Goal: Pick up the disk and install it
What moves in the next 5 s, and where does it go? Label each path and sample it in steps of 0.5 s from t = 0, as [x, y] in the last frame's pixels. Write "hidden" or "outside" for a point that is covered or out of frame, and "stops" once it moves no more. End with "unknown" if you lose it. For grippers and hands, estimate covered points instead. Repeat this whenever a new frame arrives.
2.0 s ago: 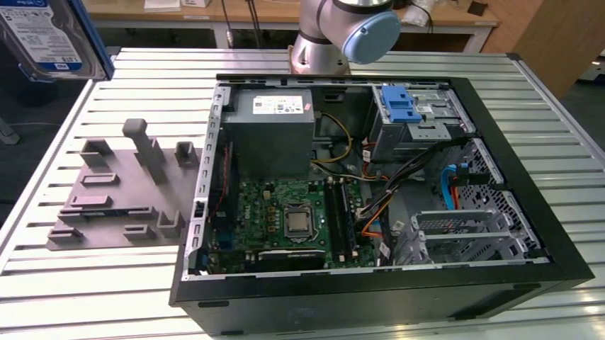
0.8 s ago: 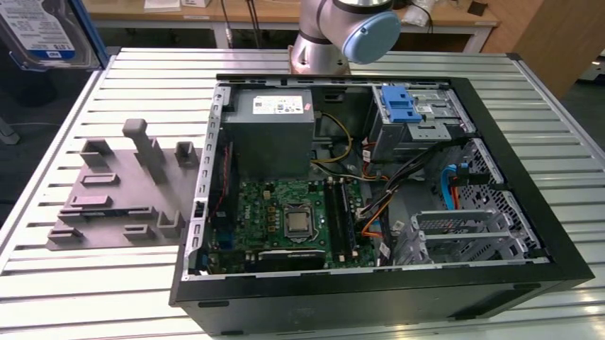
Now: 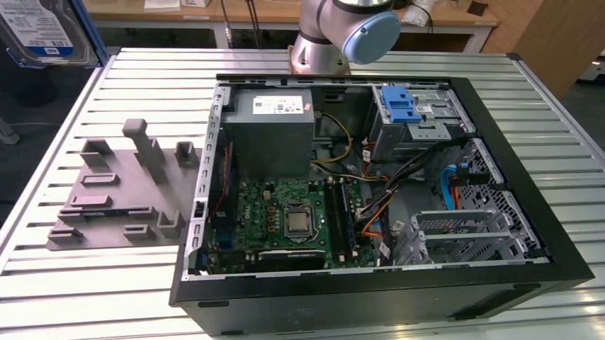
hard disk in blue caddy: [39, 26] [38, 27] [38, 27] [38, 27] [39, 27] [40, 27] [42, 26] [44, 26] [46, 26] stops

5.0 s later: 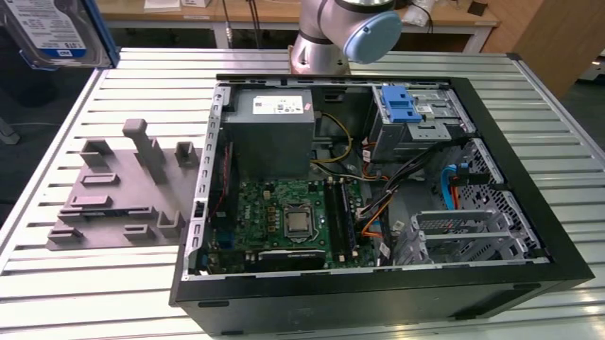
hard disk in blue caddy: [51, 26] [54, 26] [56, 26] [59, 26] [62, 26] [65, 26] [67, 26] [70, 26] [73, 26] [76, 26] [79, 26]

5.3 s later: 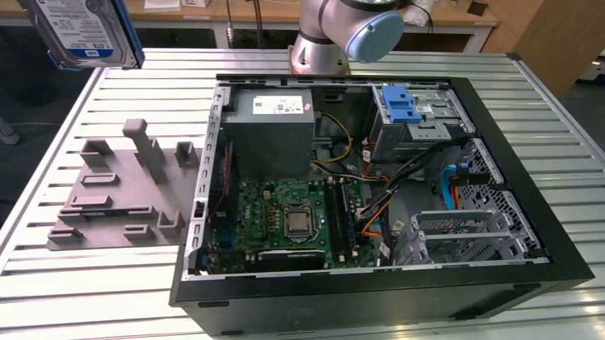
hard disk in blue caddy: [80, 26] [83, 26] [86, 26] [88, 26] [91, 26] [94, 26] [96, 26] [100, 26] [103, 26] [107, 26] [110, 26]

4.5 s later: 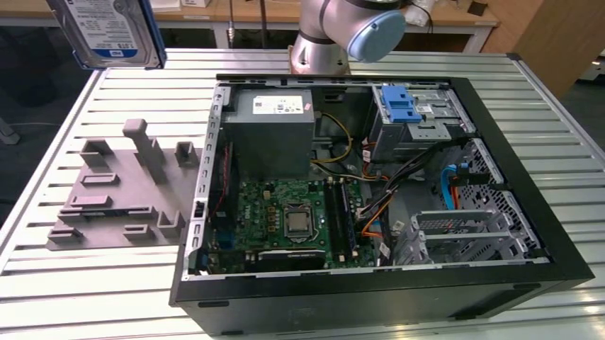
hard disk in blue caddy: [107, 26] [110, 26] [114, 26] [117, 26] [120, 26] [123, 26] [125, 26] [126, 26] [127, 26] stops

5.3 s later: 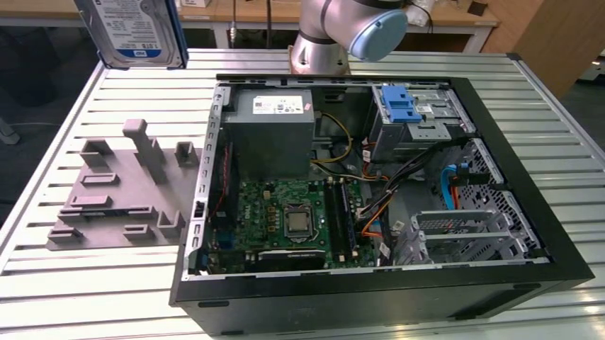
hard disk in blue caddy: [132, 26] [134, 26] [135, 26] [136, 26] [139, 26] [141, 26] [142, 26] [144, 26] stops

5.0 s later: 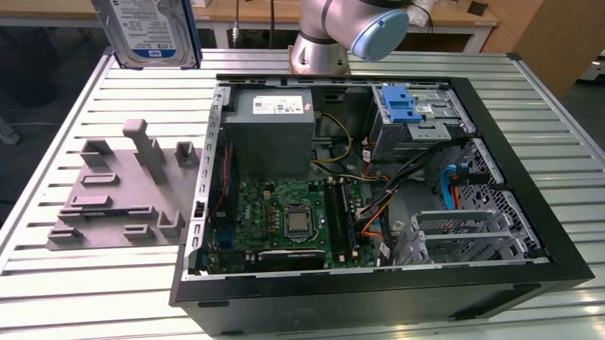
hard disk in blue caddy: [147, 26] [150, 26] [151, 26] [152, 26] [153, 26] [154, 26] [156, 26] [157, 26] stops

